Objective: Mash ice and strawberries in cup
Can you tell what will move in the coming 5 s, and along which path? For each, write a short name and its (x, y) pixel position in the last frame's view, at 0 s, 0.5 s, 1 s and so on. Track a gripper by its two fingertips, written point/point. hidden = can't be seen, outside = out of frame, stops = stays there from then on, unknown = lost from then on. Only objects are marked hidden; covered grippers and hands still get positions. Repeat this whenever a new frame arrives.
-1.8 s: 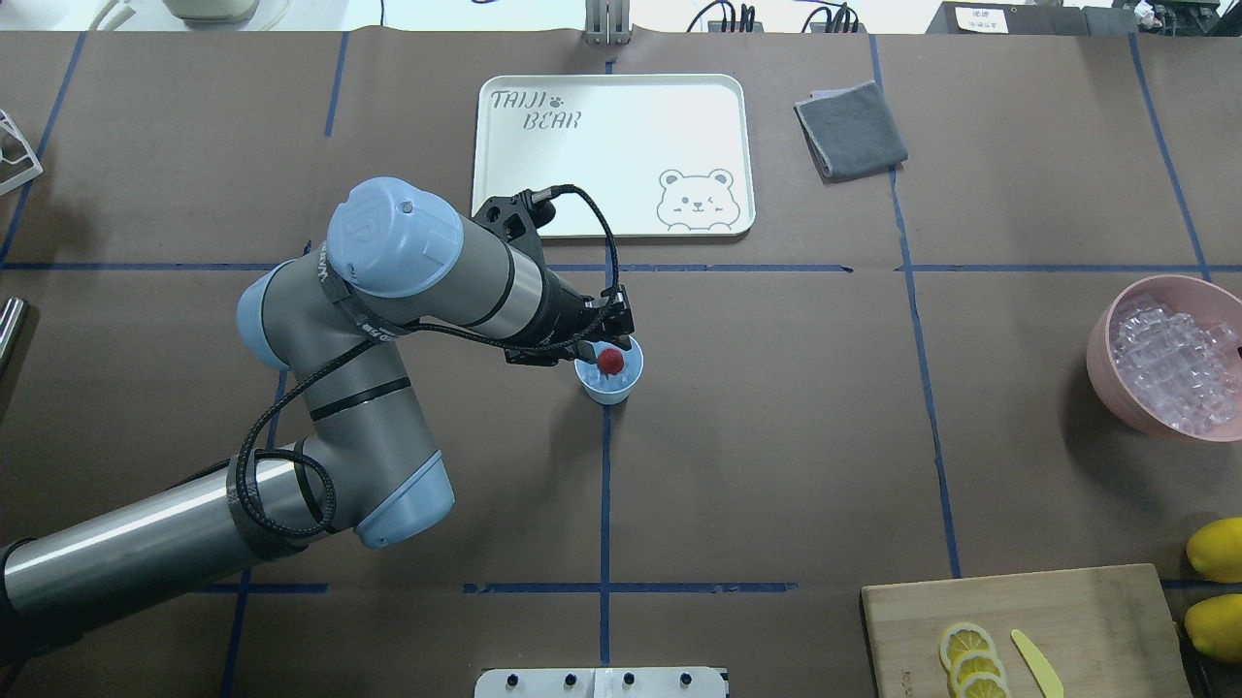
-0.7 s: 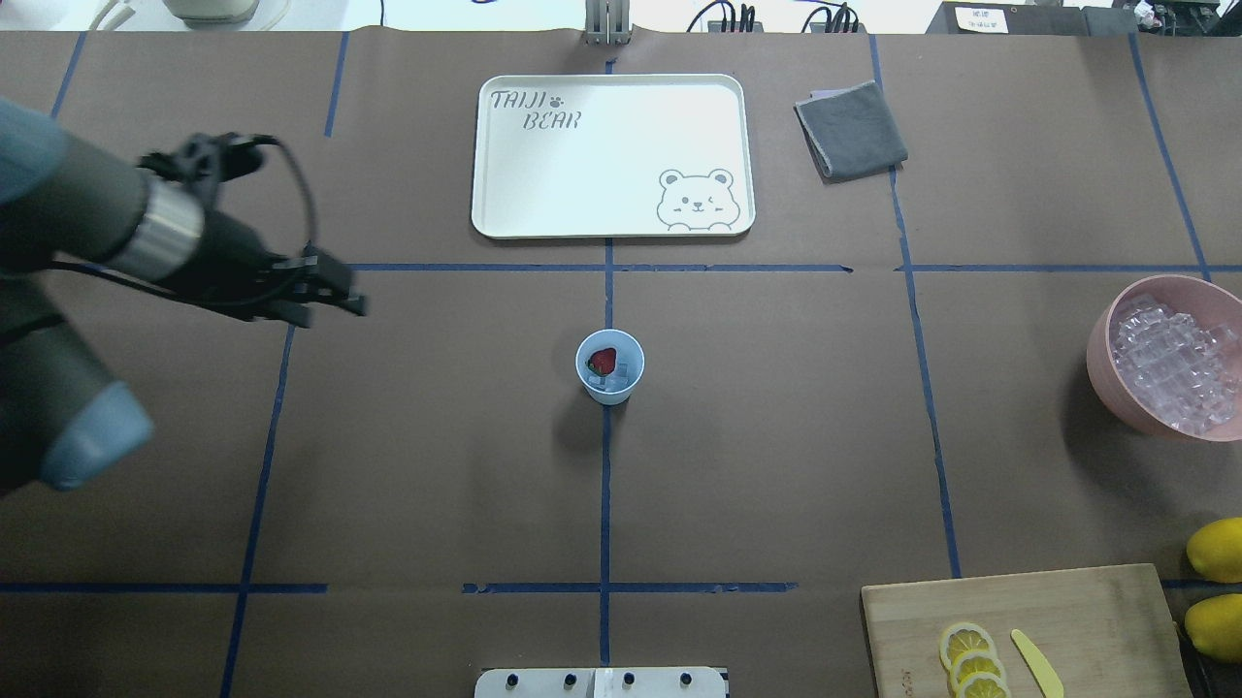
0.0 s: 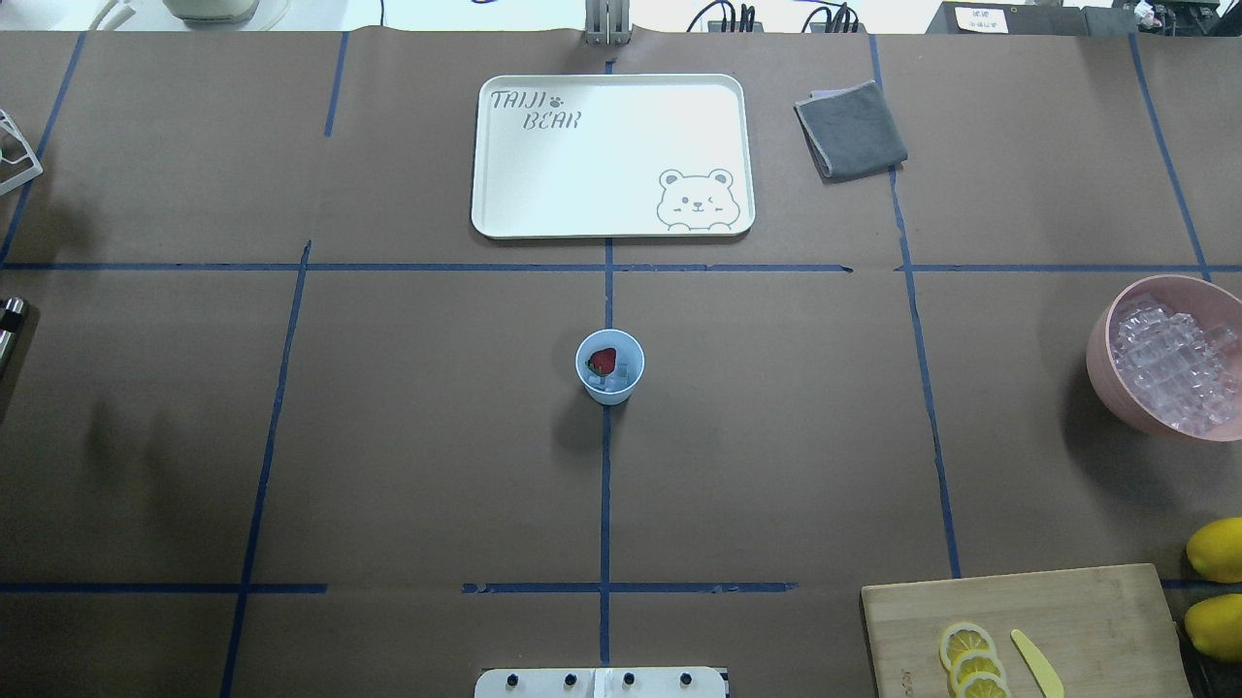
steel muddler with black tip: (6, 337) (6, 337) (6, 337) (6, 337) (6, 337) (73, 331) (154, 324) (236, 316) (410, 289) (559, 270) (609, 279)
robot's left gripper: outside/(31, 332) outside outside/(5, 354) outside/(20, 366) outside/(31, 378) outside/(24, 381) (36, 344)/(56, 346) (196, 308)/(211, 316) (436, 304)/(450, 319) (573, 258)/(591, 278) (628, 250)/(649, 270)

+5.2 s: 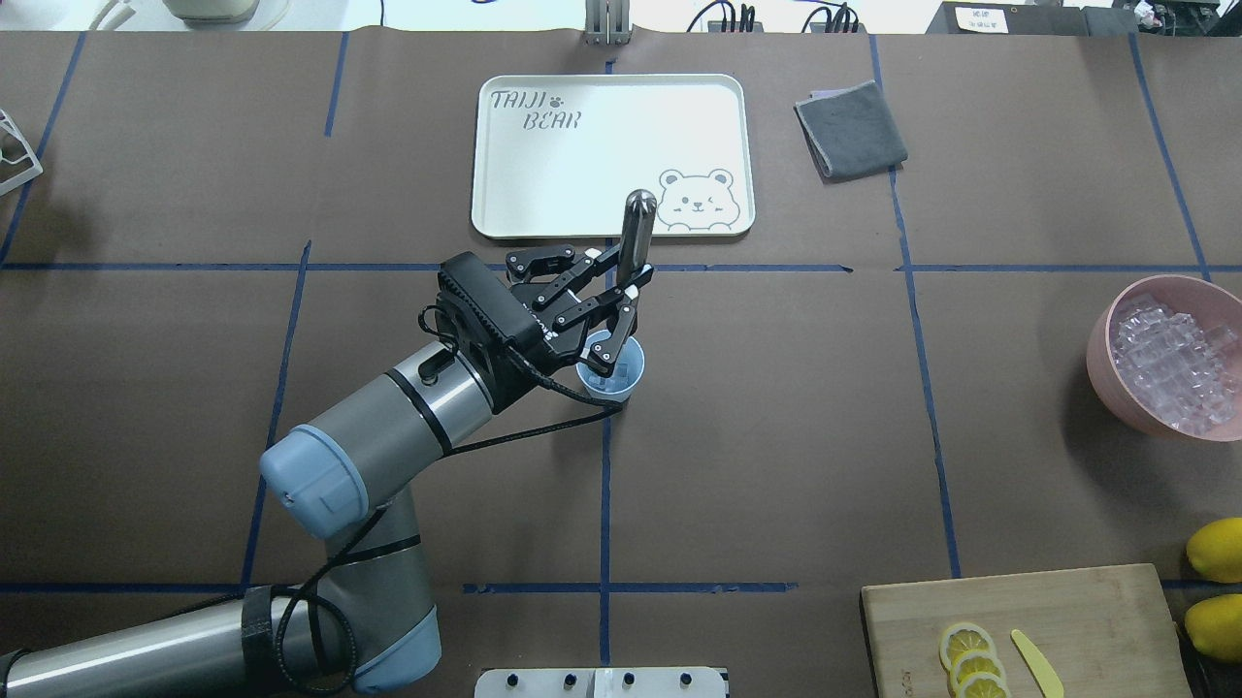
steel muddler with black tip: (625, 281) (624, 294) (623, 307) (621, 319) (622, 321) (629, 312) (636, 297) (584, 272) (471, 249) (336, 256) (199, 280)
robot's left gripper: (630, 249)/(650, 268) (626, 264)/(646, 283) (629, 288)/(648, 307) (622, 299)/(640, 318) (621, 302)/(639, 320) (631, 291)/(650, 310) (640, 273)/(660, 293) (572, 254)/(594, 275) (389, 246)/(410, 264) (152, 299)/(175, 314) (14, 336)/(39, 344)

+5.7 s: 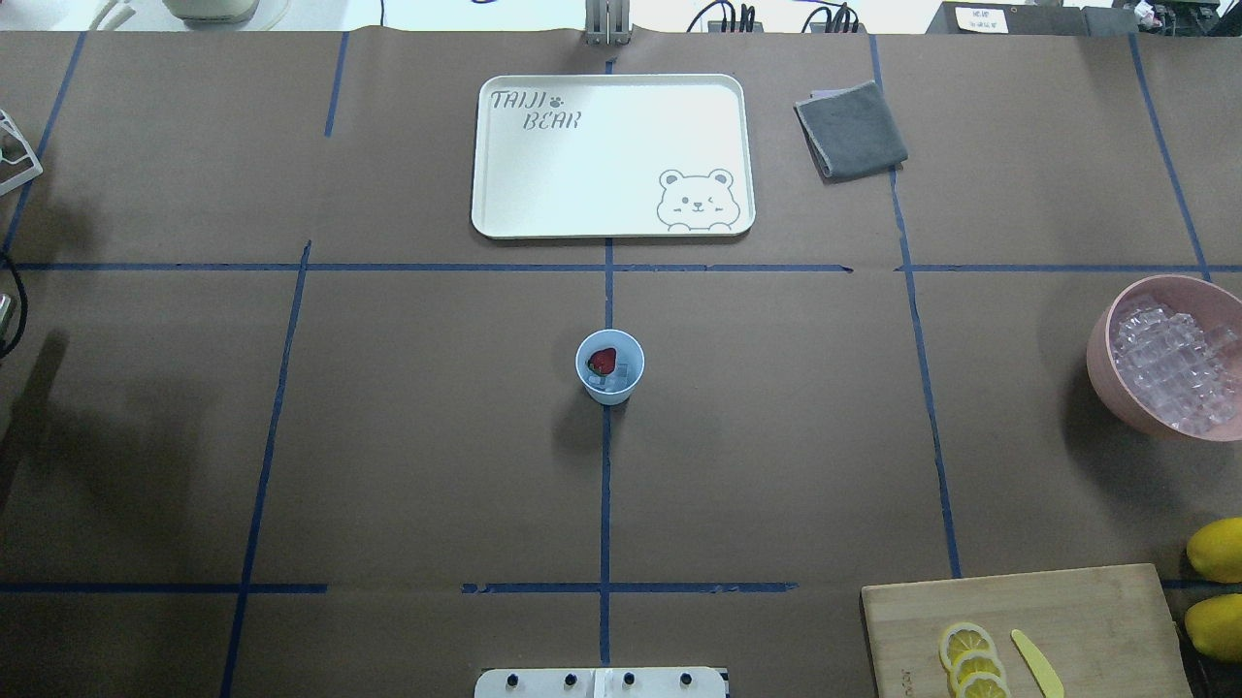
robot's left gripper: outside outside outside/(2, 388) outside/(8, 388) outside/(23, 383) outside outside outside outside outside outside

